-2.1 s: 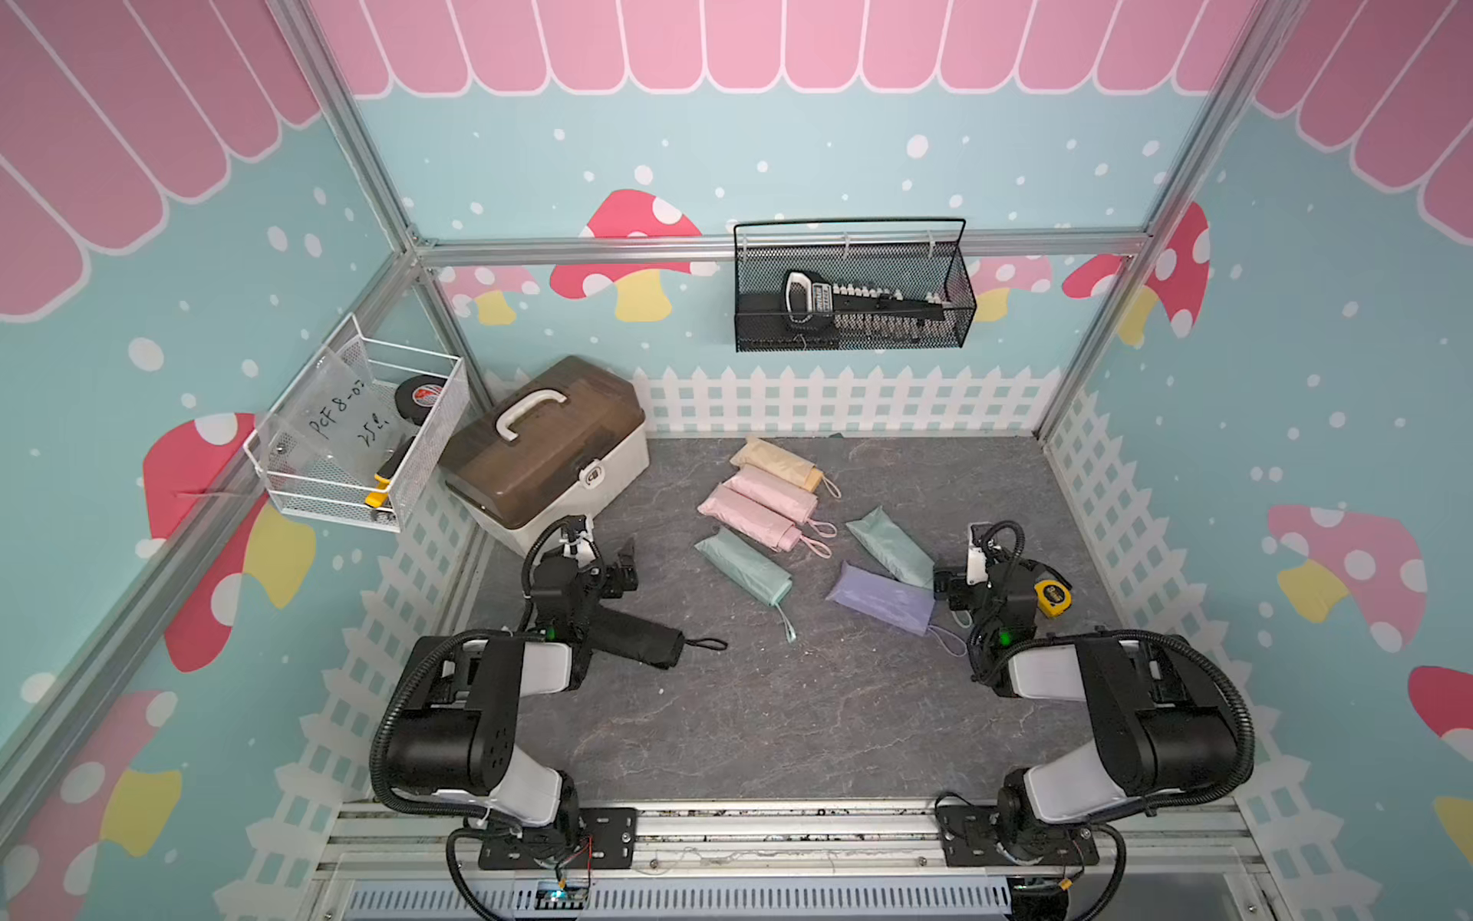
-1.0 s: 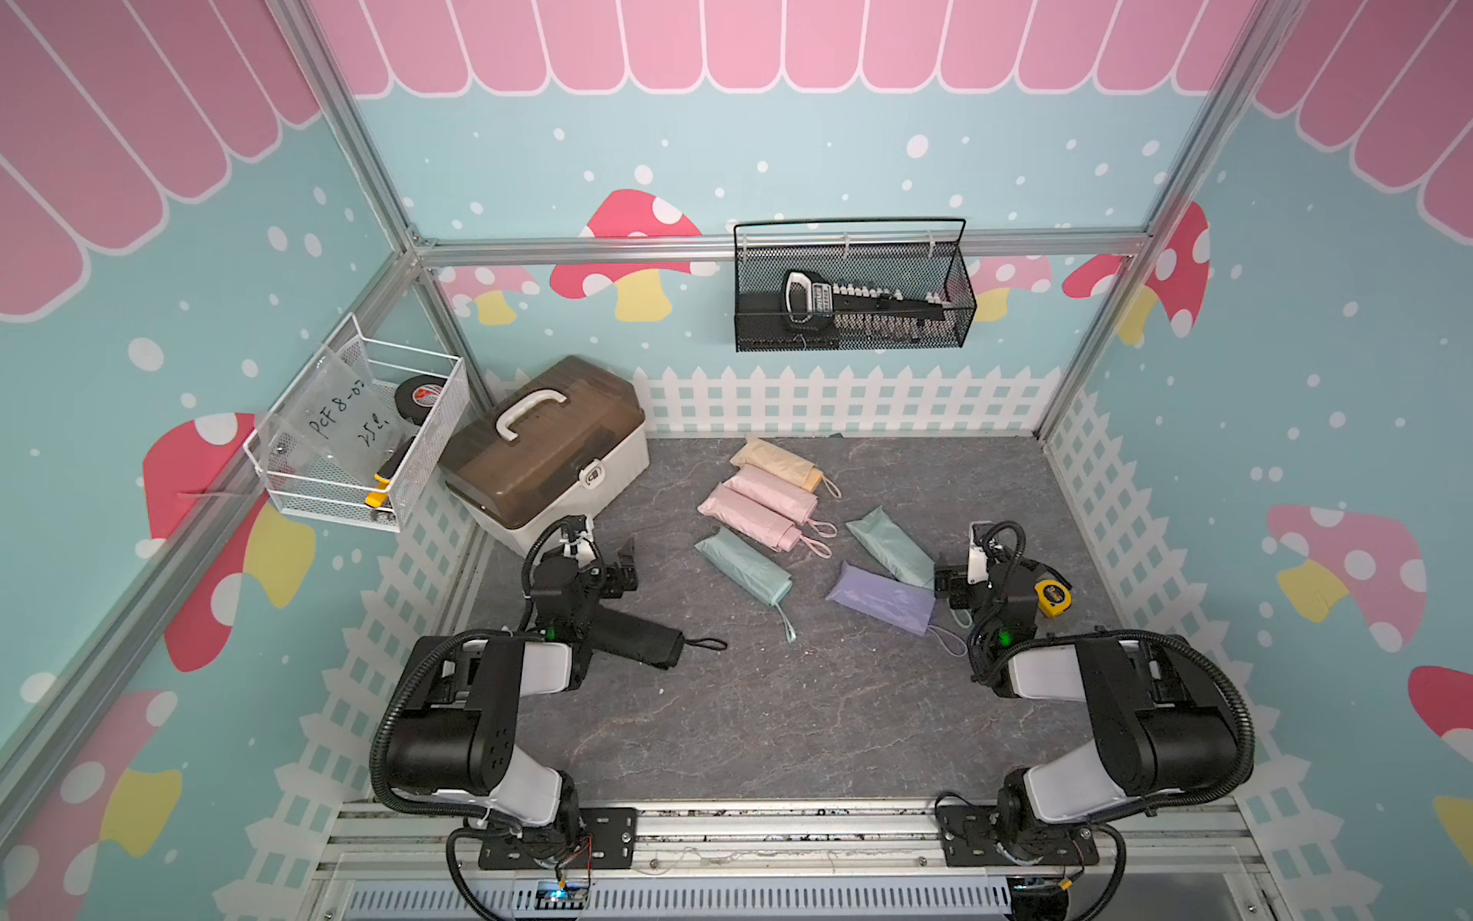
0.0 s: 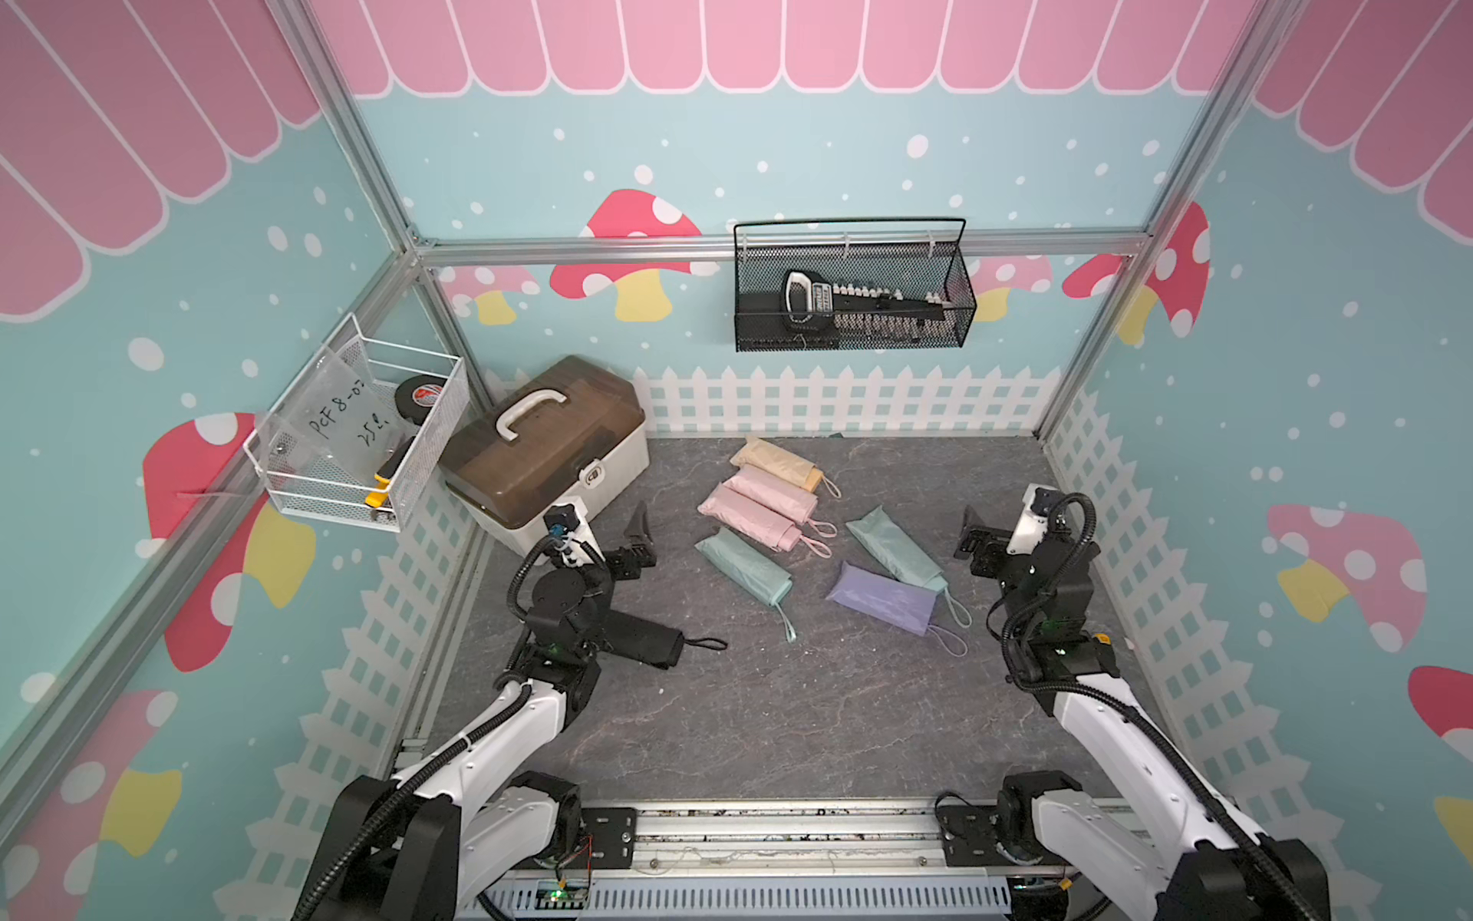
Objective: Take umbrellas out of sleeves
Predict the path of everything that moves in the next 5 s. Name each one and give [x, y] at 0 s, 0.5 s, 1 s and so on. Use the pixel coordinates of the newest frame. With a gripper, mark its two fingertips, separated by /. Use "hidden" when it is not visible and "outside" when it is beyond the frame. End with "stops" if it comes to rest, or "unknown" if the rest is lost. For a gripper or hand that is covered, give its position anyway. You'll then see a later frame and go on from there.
black folded umbrella: [638, 638] [638, 638] [639, 638] [649, 637] [660, 635] [679, 635] [698, 635] [676, 634] [660, 632] [660, 631] [674, 641]
black umbrella sleeve: [631, 635] [631, 635] [632, 635] [642, 633] [653, 631] [672, 632] [691, 633] [669, 632] [653, 628] [654, 628] [667, 638]
robot's left gripper: [584, 511]/[644, 506] [612, 551]/[654, 532] [589, 605]/[620, 556] [625, 654]/[655, 604] [627, 662]/[659, 612] [653, 655]/[686, 618] [686, 676]/[721, 643] [677, 664]/[719, 618] [626, 662]/[662, 620] [633, 654]/[667, 615] [653, 651]/[671, 629]
robot's right gripper: [968, 509]/[1031, 520] [939, 602]/[990, 619] [939, 607]/[989, 626] stops

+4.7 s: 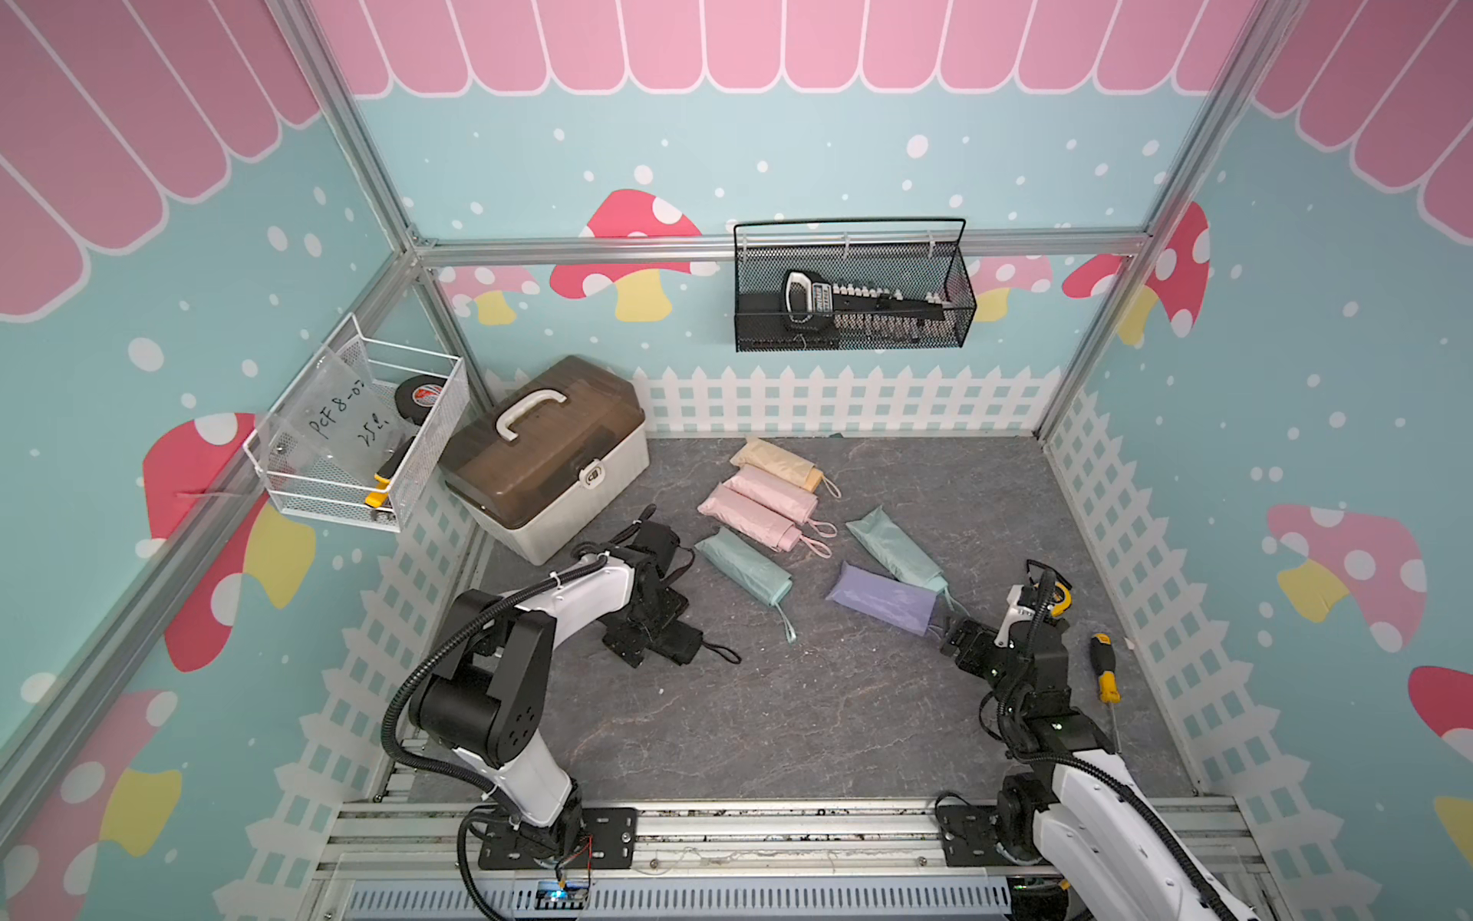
black folded umbrella: [660, 631] [682, 648] [735, 654] stops
black umbrella sleeve: [654, 629] [675, 644] [728, 649] stops
robot's left gripper: [638, 657]/[671, 618] [669, 660]/[687, 638] [725, 665]/[747, 640] [698, 640]/[741, 597] [653, 645]/[699, 618] [648, 637]/[686, 603] [660, 632]/[693, 599] [664, 636]/[695, 603] [669, 638]/[698, 604] [676, 630]/[693, 609] [684, 636]/[692, 625]
robot's right gripper: [947, 613]/[995, 635] [947, 613]/[995, 635] [947, 614]/[995, 635] [936, 620]/[979, 638] [874, 626]/[900, 624] [802, 644]/[821, 634] [792, 687]/[815, 670] [794, 691]/[813, 676] [793, 690]/[803, 682] stops

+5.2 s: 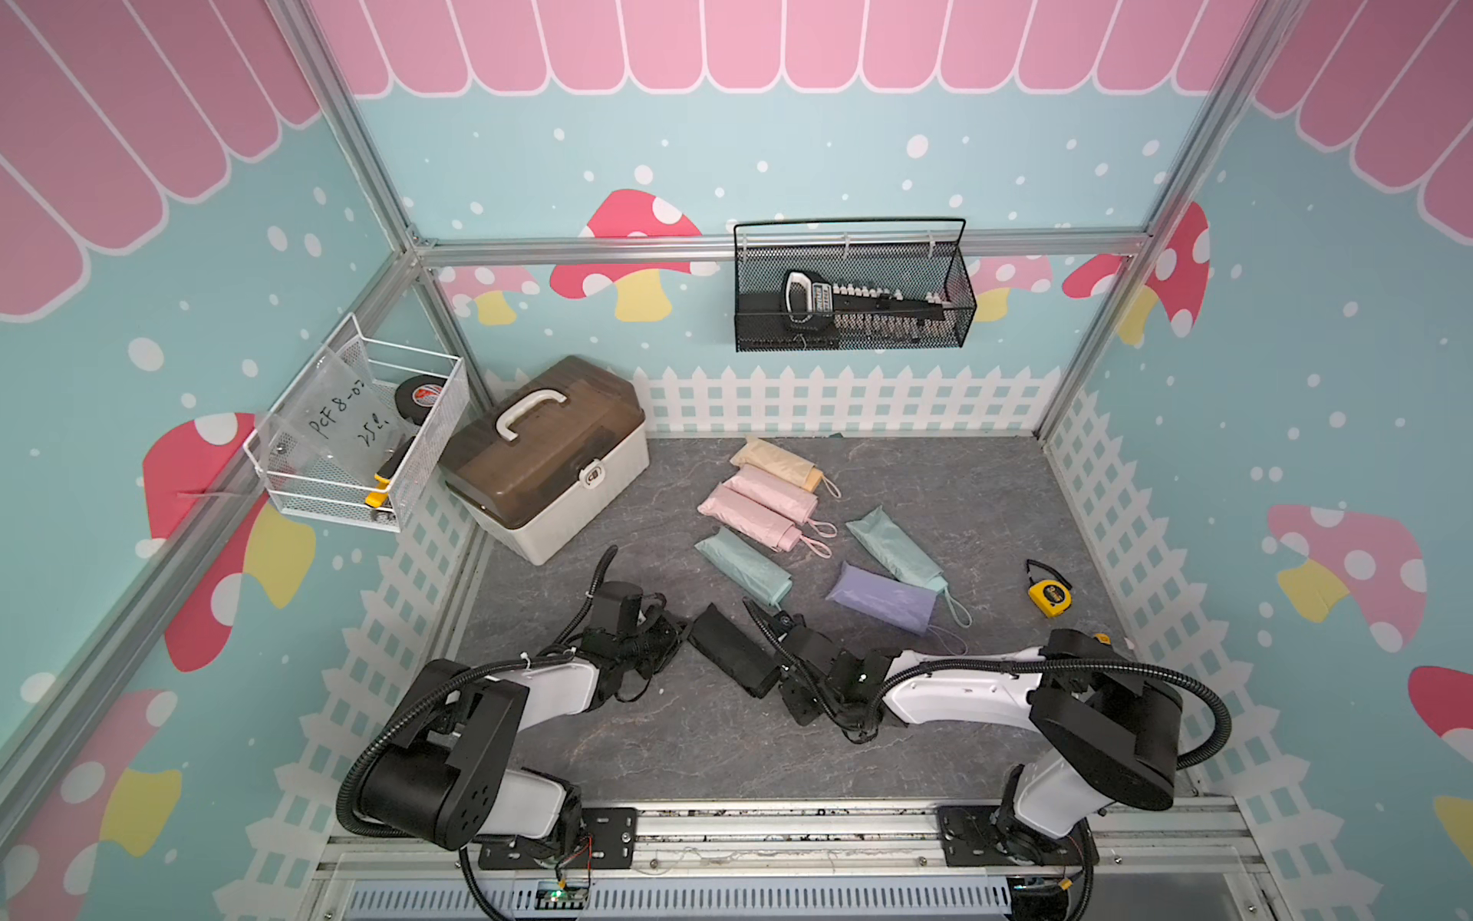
black folded umbrella: [739, 654] [737, 652] [742, 658] [746, 662] [758, 667] [764, 670] [764, 670] [764, 670] [759, 670] stops
robot's left gripper: [687, 633]/[692, 625] [685, 630]/[686, 628] [670, 620]/[671, 619] [659, 621]/[660, 619] [641, 611]/[642, 609] [657, 627]/[680, 596] [681, 641]/[700, 616] [703, 629]/[708, 622] [696, 618]/[697, 616] [670, 613]/[672, 612] [663, 616]/[681, 601]
robot's right gripper: [793, 683]/[794, 682] [792, 683]/[793, 682] [803, 685]/[804, 684] [814, 688]/[815, 687] [825, 693]/[826, 692] [826, 698]/[828, 697] [825, 701]/[826, 700] [822, 703]/[824, 702] [820, 701]/[821, 700] [816, 700]/[817, 699] [800, 728]/[829, 698]

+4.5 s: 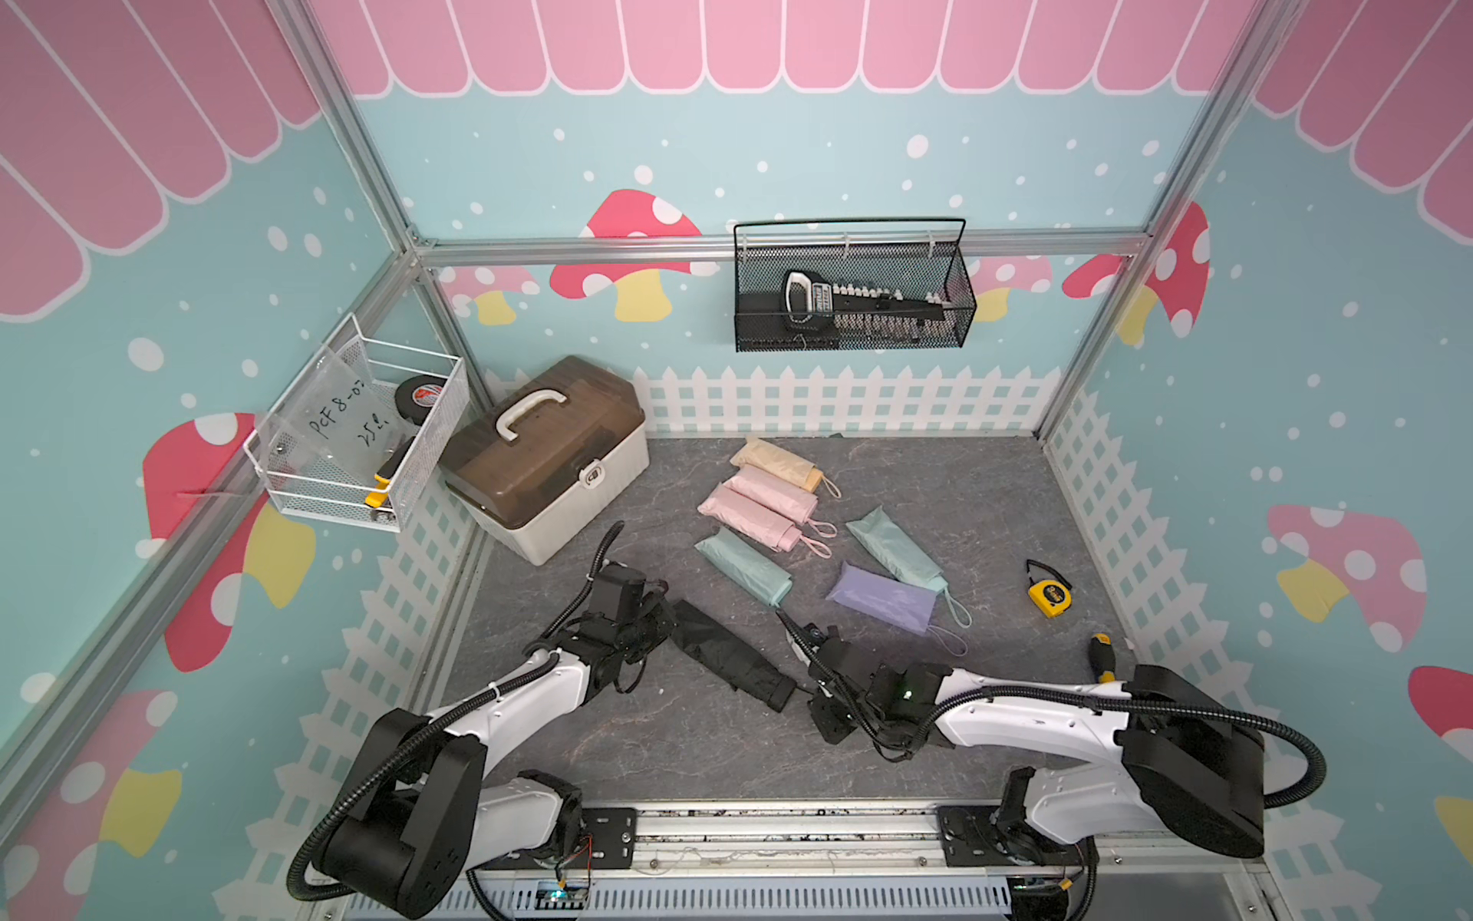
black folded umbrella: [753, 670] [748, 672] [744, 674] [746, 677] [757, 683] [769, 689] [783, 690] [797, 692] stops
black umbrella sleeve: [714, 642] [714, 643] [714, 644] [716, 648] [722, 655] [730, 660] [741, 657] [753, 654] [763, 652] stops
robot's left gripper: [670, 613]/[672, 612] [663, 616]/[681, 601] [670, 627]/[689, 611] [679, 622]/[689, 613] [688, 618]/[689, 617] [685, 615]/[687, 614] [686, 610]/[688, 609] [717, 619]/[733, 600] [732, 632]/[741, 621] stops
robot's right gripper: [816, 700]/[817, 699] [800, 728]/[829, 698] [733, 705]/[761, 665] [742, 708]/[768, 670] [752, 700]/[763, 684] [773, 716]/[785, 700] [798, 724]/[810, 708] [814, 714]/[826, 697] stops

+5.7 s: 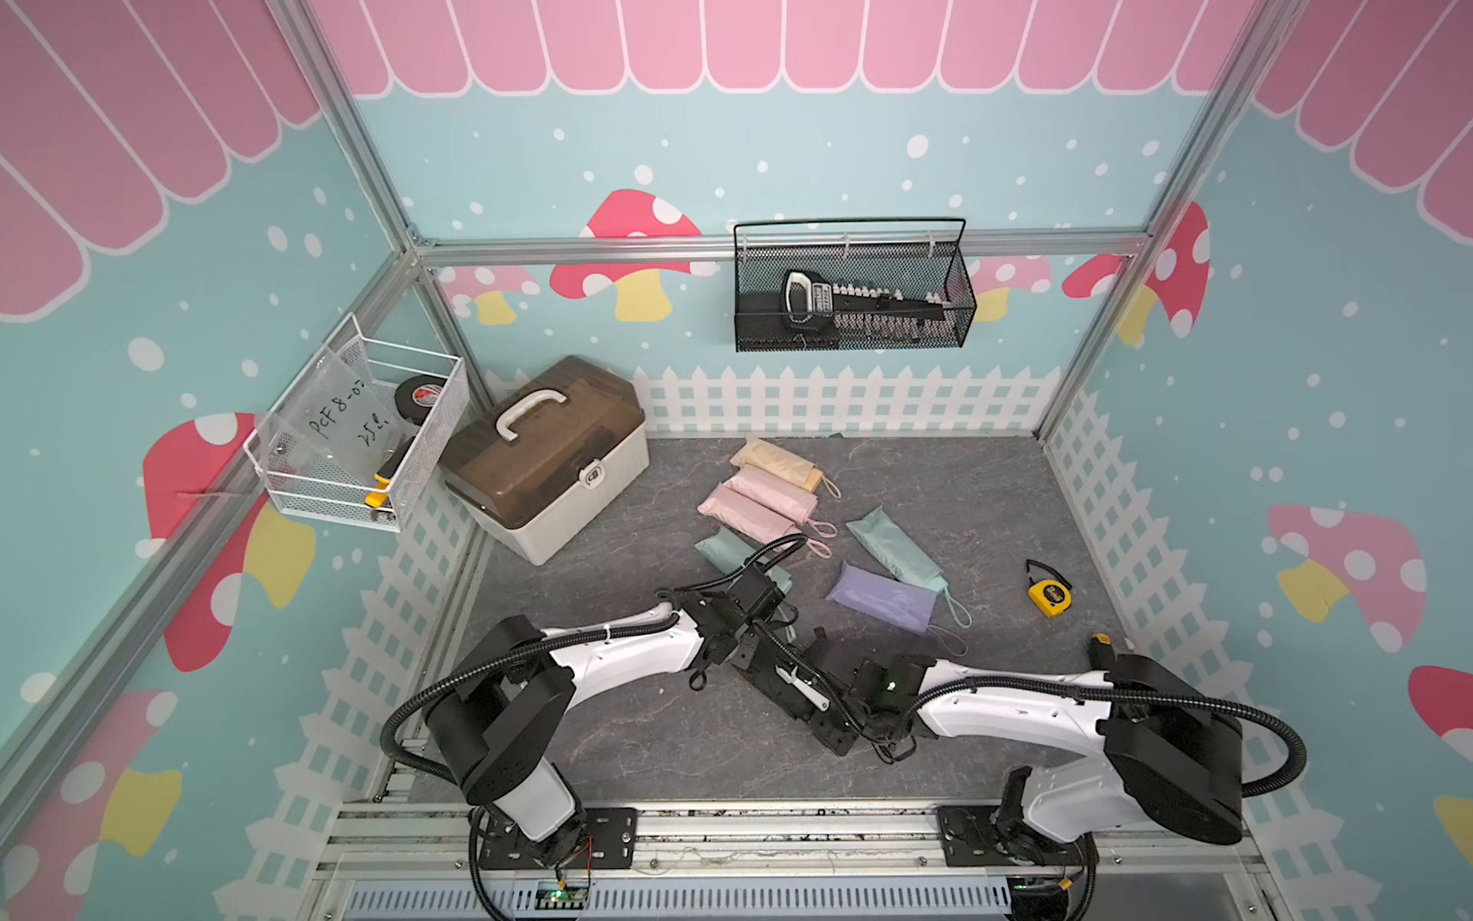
black folded umbrella: [810, 707] [819, 709] [825, 720] [814, 705] [802, 694] [793, 691] [784, 687] [787, 698] [799, 719] [807, 725] [810, 725]
robot's left gripper: [728, 630]/[730, 630] [725, 624]/[727, 625] [718, 614]/[729, 619] [688, 601]/[723, 596] [691, 601]/[724, 591] [706, 633]/[741, 621] [737, 626]/[739, 625] [735, 625]/[737, 624] [721, 622]/[723, 622] [715, 608]/[733, 606] [770, 638]/[771, 638]
robot's right gripper: [812, 725]/[824, 708] [818, 724]/[831, 708] [835, 757]/[850, 741] [809, 717]/[821, 711] [806, 705]/[821, 699] [792, 705]/[807, 694] [776, 711]/[800, 691] [769, 705]/[783, 694] [788, 743]/[804, 728] [809, 751]/[826, 735] [808, 749]/[825, 734]

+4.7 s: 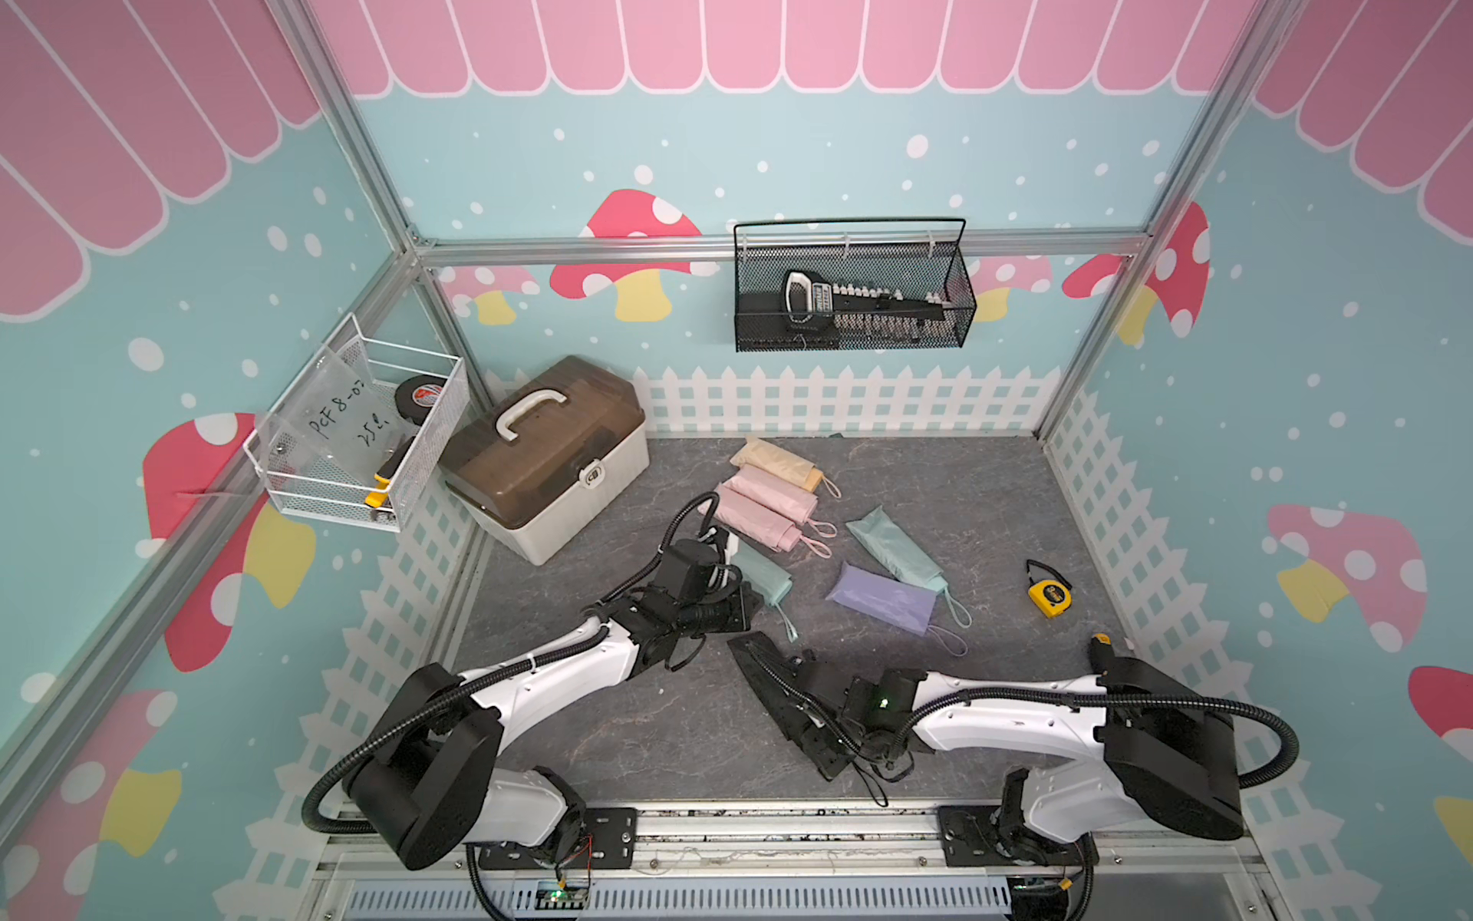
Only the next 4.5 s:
black folded umbrella: [810, 725] [810, 725] [808, 725] [815, 728] [828, 731] [872, 751] [889, 747] [849, 723] [813, 721] [776, 719]
black umbrella sleeve: [773, 679] [776, 682] [776, 682] [782, 681] [792, 679] [795, 675] [769, 643] [742, 629] [703, 630] [663, 631]
robot's left gripper: [759, 602]/[763, 602] [764, 643]/[766, 643] [753, 658]/[754, 658] [754, 657]/[755, 658] [768, 640]/[770, 641] [768, 633]/[770, 633] [742, 621]/[744, 622] [700, 601]/[702, 601] [659, 614]/[661, 613] [615, 637]/[617, 636]
robot's right gripper: [809, 750]/[826, 735] [808, 749]/[825, 734] [807, 747]/[823, 732] [803, 754]/[831, 728] [827, 746]/[835, 739] [872, 778]/[882, 771] [904, 766]/[915, 760] [843, 733]/[854, 727] [819, 726]/[829, 718] [787, 729]/[796, 721]

